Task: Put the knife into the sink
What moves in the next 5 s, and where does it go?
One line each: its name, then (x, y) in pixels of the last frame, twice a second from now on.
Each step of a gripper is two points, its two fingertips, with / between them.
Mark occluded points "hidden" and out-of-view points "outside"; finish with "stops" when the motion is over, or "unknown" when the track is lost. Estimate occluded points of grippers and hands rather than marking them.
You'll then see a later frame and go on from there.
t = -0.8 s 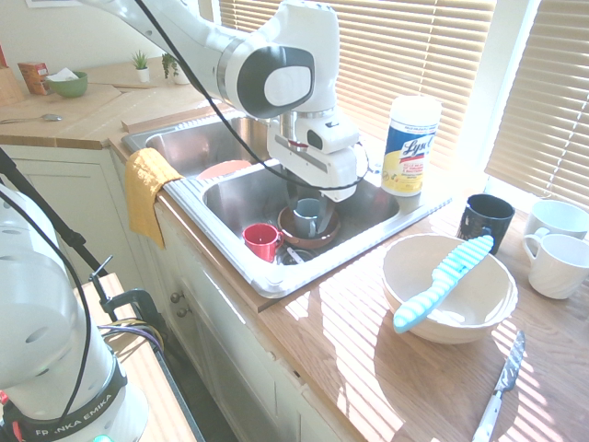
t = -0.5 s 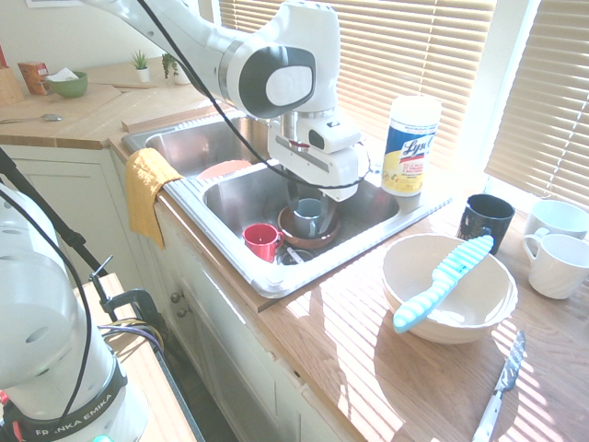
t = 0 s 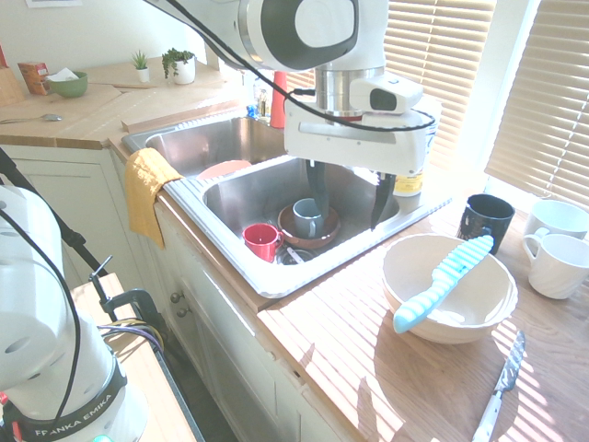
light blue plastic knife: (445, 281) (445, 281) (445, 281) (445, 281) (440, 270) (424, 231) (409, 192) (366, 188) (321, 208) (316, 226) (312, 244)
gripper: (373, 223)/(328, 211) (439, 282)/(384, 263) (461, 300)/(409, 271) (466, 304)/(417, 274) (454, 302)/(426, 283) (444, 294)/(434, 287) (444, 232)/(434, 228) (333, 153)/(326, 152) (325, 221)/(318, 219) (318, 244)/(313, 241) (312, 262)/(307, 259)

